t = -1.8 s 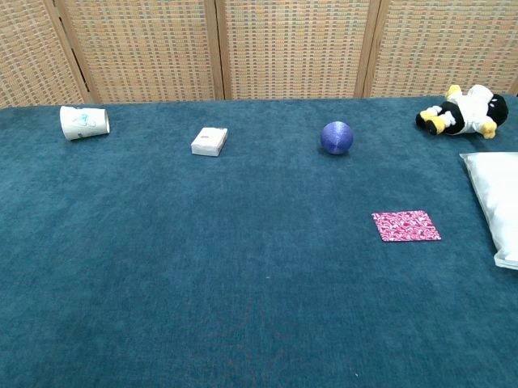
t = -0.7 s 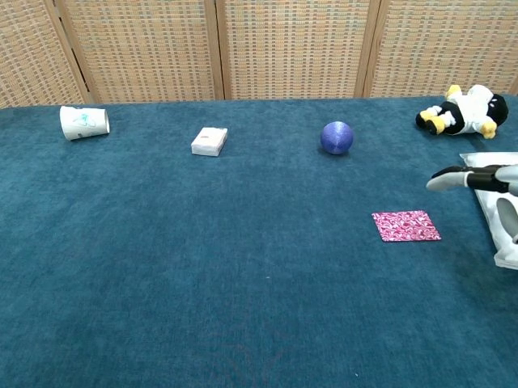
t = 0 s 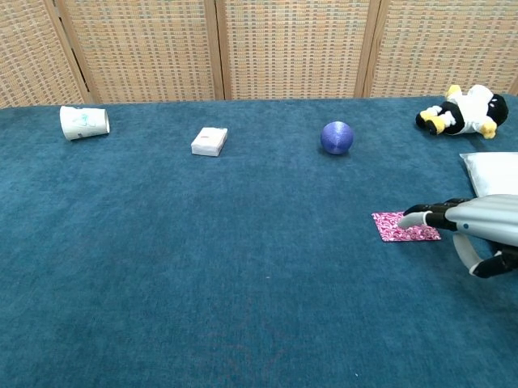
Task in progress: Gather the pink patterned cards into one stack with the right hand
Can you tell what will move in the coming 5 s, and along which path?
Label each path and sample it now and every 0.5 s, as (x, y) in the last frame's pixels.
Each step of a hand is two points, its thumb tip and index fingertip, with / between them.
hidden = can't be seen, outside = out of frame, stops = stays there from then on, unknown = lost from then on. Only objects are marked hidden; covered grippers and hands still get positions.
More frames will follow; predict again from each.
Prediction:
pink patterned card: (406, 226) (405, 229) (405, 262) (405, 288) stops
pink patterned card: (406, 226) (405, 227) (406, 230) (407, 232) (405, 232) (391, 235) (367, 240) (339, 238) (322, 237) stops
silver and black robot hand: (457, 237)/(400, 226) (448, 251)/(393, 239) (458, 275)/(390, 262) (464, 283)/(389, 269) (453, 240)/(391, 227) (429, 256)/(376, 245) (402, 259)/(350, 247) (366, 252)/(319, 239) (346, 255)/(305, 205) (394, 235)/(363, 191) (418, 231)/(392, 192)

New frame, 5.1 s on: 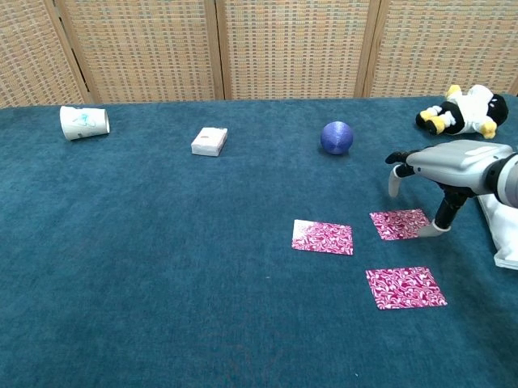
pink patterned card: (403, 224) (403, 224) (403, 224) (403, 224) (400, 223) (395, 223) (394, 220) (398, 218) (408, 233) (415, 260) (414, 274)
silver and black robot hand: (419, 233)/(393, 194) (421, 240)/(396, 202) (420, 243)/(395, 206) (417, 242)/(393, 208) (413, 238)/(393, 207) (408, 237)/(390, 207) (406, 235)/(389, 205) (410, 233)/(393, 202) (423, 245)/(404, 218) (433, 271)/(412, 244) (432, 285)/(411, 257)

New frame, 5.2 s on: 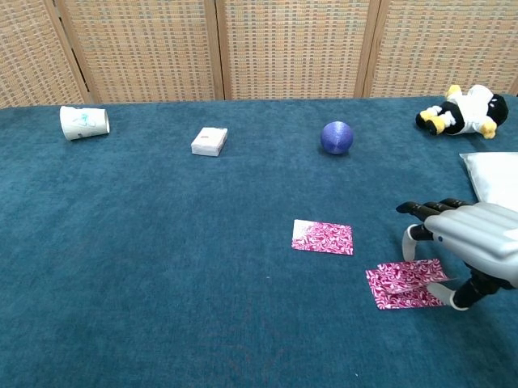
pink patterned card: (412, 276) (417, 283) (418, 289) stops
silver and black robot hand: (430, 287)/(409, 259) (430, 302)/(409, 264) (431, 309)/(408, 262) (422, 286)/(400, 239) (377, 237)/(366, 195) (338, 240)/(335, 203) (329, 251)/(327, 214) (325, 257)/(325, 220) (324, 257)/(325, 221) (324, 254)/(325, 221) (326, 249)/(327, 219)

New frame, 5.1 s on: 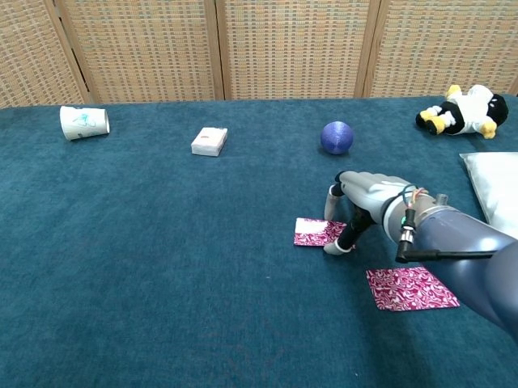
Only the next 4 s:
pink patterned card: (325, 233) (326, 230) (343, 240) (377, 260) (403, 269) (409, 281) (411, 285) (412, 284) (413, 289)
silver and black robot hand: (326, 248)/(328, 218) (329, 244)/(330, 216) (350, 256)/(345, 224) (389, 276)/(377, 240) (416, 286)/(402, 249) (421, 297)/(411, 263) (423, 300)/(412, 266) (426, 303)/(407, 260) (427, 304)/(406, 257)

